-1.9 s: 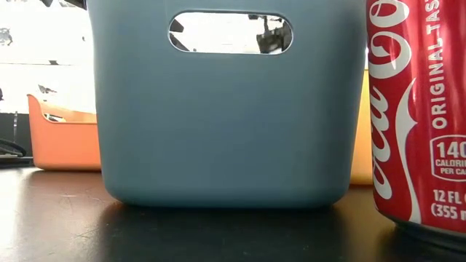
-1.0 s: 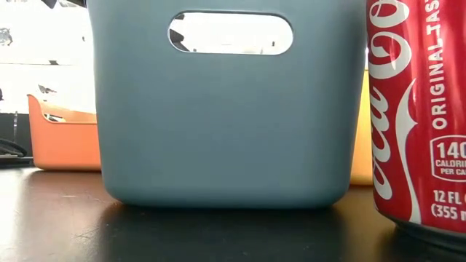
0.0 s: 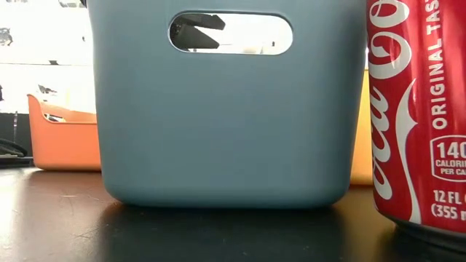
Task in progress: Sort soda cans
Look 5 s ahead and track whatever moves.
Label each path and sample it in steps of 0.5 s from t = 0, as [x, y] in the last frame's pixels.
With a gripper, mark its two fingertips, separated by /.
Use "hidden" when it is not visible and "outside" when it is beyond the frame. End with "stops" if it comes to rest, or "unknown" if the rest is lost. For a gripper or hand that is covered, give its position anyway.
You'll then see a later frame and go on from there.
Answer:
blue and silver can: hidden hidden hidden hidden hidden hidden hidden hidden hidden [270, 33] [261, 46]
left gripper: [225, 25]/[219, 46] [225, 23]/[219, 43] [226, 21]/[220, 41] [225, 23]/[219, 43] [225, 23]/[219, 43] [225, 23]/[219, 43] [221, 23]/[215, 42] [212, 21]/[206, 38] [203, 19]/[197, 35] [195, 21]/[189, 34] [186, 19]/[181, 33]

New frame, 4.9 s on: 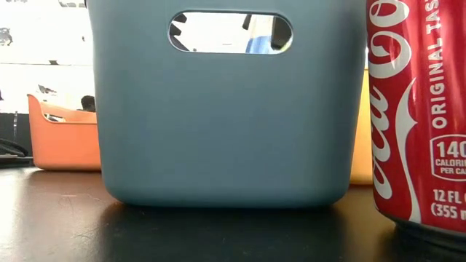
blue-gray plastic bin: [227, 98] [227, 98] [232, 98] [238, 98] stops
blue and silver can: [262, 44] [258, 57] hidden hidden hidden hidden hidden hidden hidden hidden hidden
left gripper: [186, 19]/[181, 33] [185, 21]/[180, 35] [185, 22]/[180, 36] outside outside outside outside outside outside outside [250, 32]/[246, 37]
right gripper: [245, 28]/[275, 48] [237, 54]/[271, 70] [245, 81]/[277, 91] [250, 81]/[283, 91] [248, 68]/[279, 76] [258, 63]/[289, 55] [261, 33]/[293, 17] outside outside outside outside

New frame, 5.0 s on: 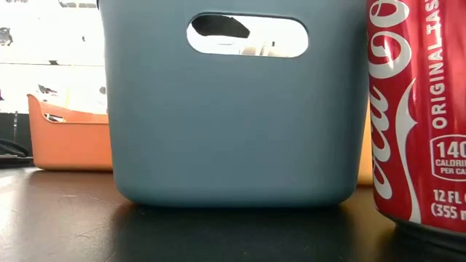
red Coca-Cola can: [424, 113] [424, 113] [423, 113] [422, 113] [424, 112] [429, 102] [444, 71] [399, 10] [292, 20] [288, 37] hidden
left gripper: [250, 32]/[246, 37] [226, 24]/[223, 29] [203, 17]/[201, 23] outside outside outside outside outside outside outside outside
right gripper: outside outside outside outside [392, 48]/[460, 57] [391, 43]/[448, 48] [398, 13]/[464, 9] outside [264, 4]/[295, 4] [289, 19]/[317, 26] [314, 66]/[343, 70]

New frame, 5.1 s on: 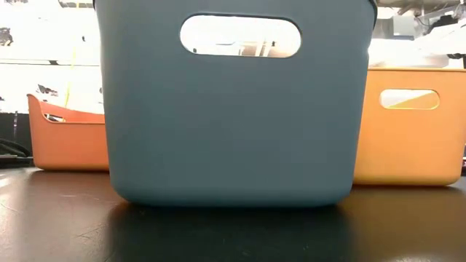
right gripper: [317, 73]/[346, 76] [319, 94]/[348, 97] [320, 101]/[350, 105] [318, 100]/[352, 103] [317, 98]/[353, 102] [342, 84]/[368, 89] [368, 70]/[383, 76] [383, 67]/[395, 70] [429, 36]/[435, 41] outside outside

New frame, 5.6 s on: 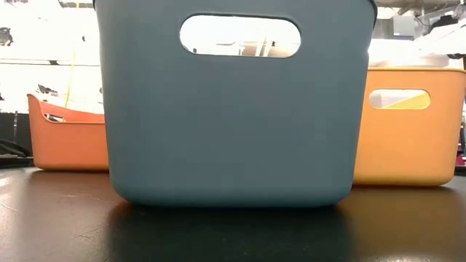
red Coca-Cola can: hidden hidden hidden hidden hidden hidden [397, 40] [385, 83] [373, 110] [367, 121] [366, 120]
left gripper: outside outside outside outside outside outside outside outside [238, 25]/[235, 30] [237, 26]/[234, 31] [235, 40]/[228, 46]
right gripper: outside outside outside outside outside outside [384, 32]/[401, 38] [372, 75]/[388, 80] [359, 102]/[377, 106] [351, 112]/[374, 115] [349, 93]/[373, 97]

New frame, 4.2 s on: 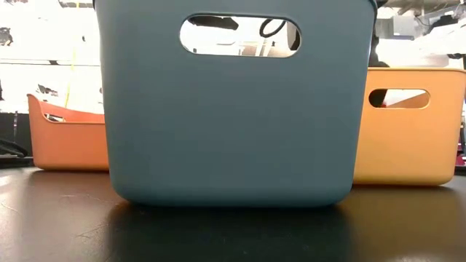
left gripper: [238, 25]/[235, 30] [237, 27]/[234, 32] [233, 53]/[222, 59] [220, 53]/[207, 57] [225, 51]/[212, 58] [234, 49]/[221, 61] [244, 48]/[230, 63] [246, 53]/[231, 68] [245, 60]/[230, 73] [245, 64]/[230, 76] [244, 65]/[230, 76]
right gripper: [353, 113]/[373, 116] [350, 111]/[374, 114] [348, 76]/[372, 80] outside outside outside outside outside outside outside outside

